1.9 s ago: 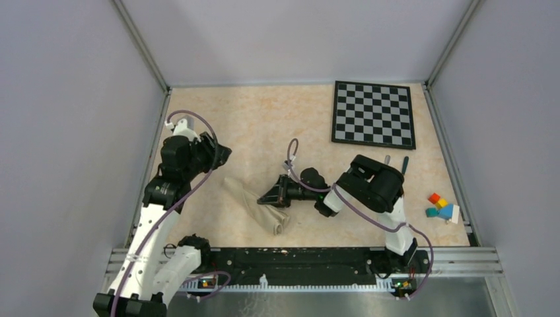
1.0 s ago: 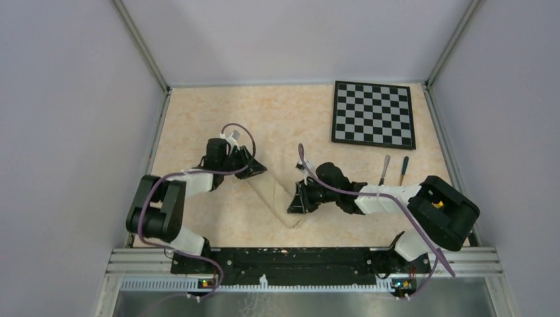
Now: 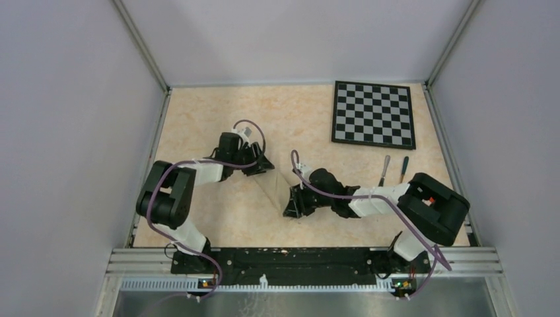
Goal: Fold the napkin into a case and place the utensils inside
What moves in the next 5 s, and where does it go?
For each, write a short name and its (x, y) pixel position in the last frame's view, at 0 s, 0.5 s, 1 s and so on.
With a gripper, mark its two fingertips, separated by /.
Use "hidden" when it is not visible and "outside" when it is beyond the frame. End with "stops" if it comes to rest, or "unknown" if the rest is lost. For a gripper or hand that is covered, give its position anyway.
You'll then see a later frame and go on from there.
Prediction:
beige cloth napkin: (278, 192) (280, 185) (280, 182) (255, 186) (251, 181) (244, 174) (237, 170) stops
silver knife: (382, 177) (382, 177) (382, 177) (382, 177) (382, 177) (382, 177) (382, 177) (382, 177) (382, 177) (377, 178) (348, 187)
robot's left gripper: (266, 170)/(274, 167) (254, 159)/(269, 155) (257, 177)/(269, 171) (231, 171)/(247, 162) (227, 186)/(245, 177) (233, 192)/(247, 182) (228, 181)/(244, 171) (238, 167)/(255, 164) (235, 159)/(253, 160) (234, 159)/(252, 159) (249, 168)/(262, 163)
robot's right gripper: (283, 214)/(290, 210) (291, 202)/(301, 198) (295, 205)/(302, 203) (248, 215)/(255, 212) (269, 191)/(278, 190) (242, 166)/(250, 166) (270, 157)/(284, 153) (373, 160)/(389, 165) (376, 170)/(386, 173) (380, 173)/(382, 174) (345, 179)/(345, 179)

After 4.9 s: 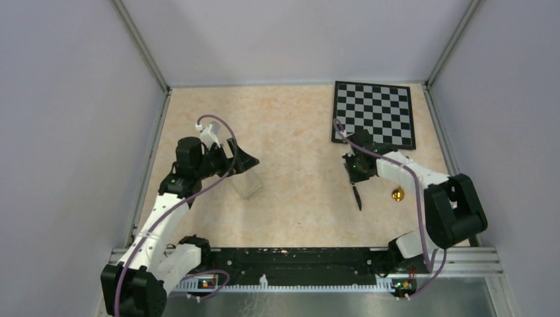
silver knife: (354, 187) (302, 187) (282, 187) (269, 188) (265, 188) (262, 186) (258, 190) (256, 192) (255, 192) hidden hidden
robot's left gripper: (243, 165)/(258, 161) (276, 184)/(285, 176) (274, 173)/(276, 172) (261, 167)/(261, 167) (258, 167)/(258, 167) (250, 164)/(250, 164) (231, 161)/(231, 161) (227, 171)/(232, 165) (220, 161)/(226, 154) (217, 152)/(223, 145) (220, 154)/(225, 148)
robot's right gripper: (353, 180)/(354, 180) (299, 183)/(300, 183) (277, 185)/(277, 185) (265, 196)/(274, 188) (267, 194)/(270, 191) (261, 188)/(262, 188) (246, 187)/(249, 184) (262, 201)/(272, 192) (257, 203)/(266, 194) (260, 202)/(263, 198) (261, 200)/(263, 197)

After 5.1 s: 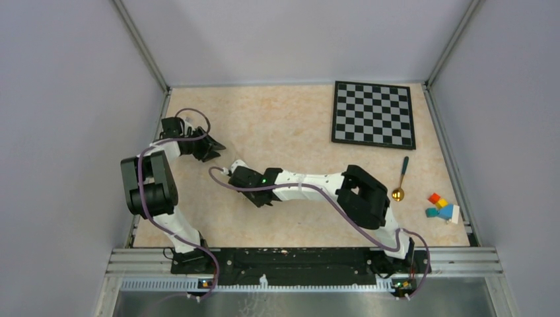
silver knife: hidden (252, 183) (252, 181) (246, 174) (243, 169) stops
gold spoon with green handle: (401, 180) (401, 180) (401, 180) (401, 180) (401, 180) (401, 180) (401, 180) (401, 180) (401, 180) (400, 180) (368, 180)
robot's left gripper: (220, 154)/(224, 147) (219, 138)/(223, 132) (222, 142)/(226, 136) (222, 142)/(226, 136) (223, 143)/(227, 137) (223, 143)/(227, 137) (223, 143)/(227, 137) (212, 120)/(223, 111) (233, 121)/(243, 115) (234, 124)/(243, 118) (245, 127)/(254, 122)
robot's right gripper: (259, 199)/(261, 196) (253, 191)/(256, 189) (257, 189)/(260, 187) (249, 180)/(252, 178) (246, 177)/(249, 175) (243, 172)/(246, 171) (238, 173)/(248, 167) (288, 158)/(305, 151) (392, 163)/(411, 173) (399, 177)/(404, 179) (369, 177)/(369, 177)

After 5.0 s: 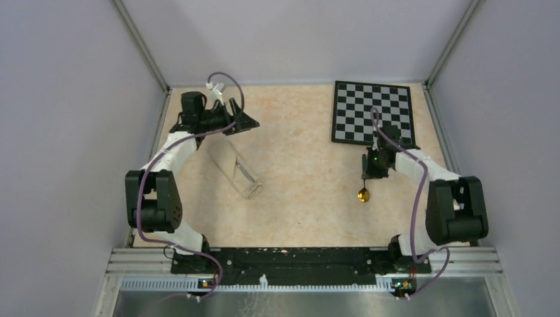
gold spoon with green handle: (364, 180) (310, 186) (290, 168) (268, 166) (260, 165) (258, 163) (255, 160) (248, 188) (247, 189) (247, 186) (244, 180)
robot's left gripper: (251, 127)/(259, 124) (297, 159)/(299, 161) (290, 144)/(291, 144) (253, 148)/(255, 146) (245, 148)/(247, 146) (243, 147)/(245, 145) (226, 150)/(243, 133) (212, 151)/(218, 146) (216, 142)/(217, 141) (217, 148)/(217, 148) (218, 151)/(218, 151)
robot's right gripper: (364, 177)/(365, 177) (298, 179)/(298, 179) (286, 172)/(292, 172) (269, 181)/(285, 169) (275, 183)/(281, 180) (271, 180)/(275, 178) (271, 177)/(271, 177) (264, 208)/(264, 208) (260, 204)/(261, 204) (261, 202)/(261, 202) (255, 194)/(255, 194)

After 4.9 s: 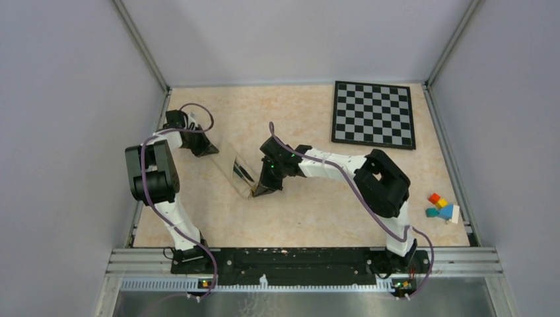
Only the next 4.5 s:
gold spoon with green handle: (245, 180) (240, 176) (236, 173) stops
robot's right gripper: (256, 194)/(256, 195) (249, 191)/(250, 191) (245, 187)/(245, 187) (240, 186)/(246, 187) (244, 188)/(248, 189) (244, 188)/(252, 190) (238, 174)/(244, 175) (256, 197)/(260, 198) (242, 179)/(246, 181) (253, 191)/(260, 193)

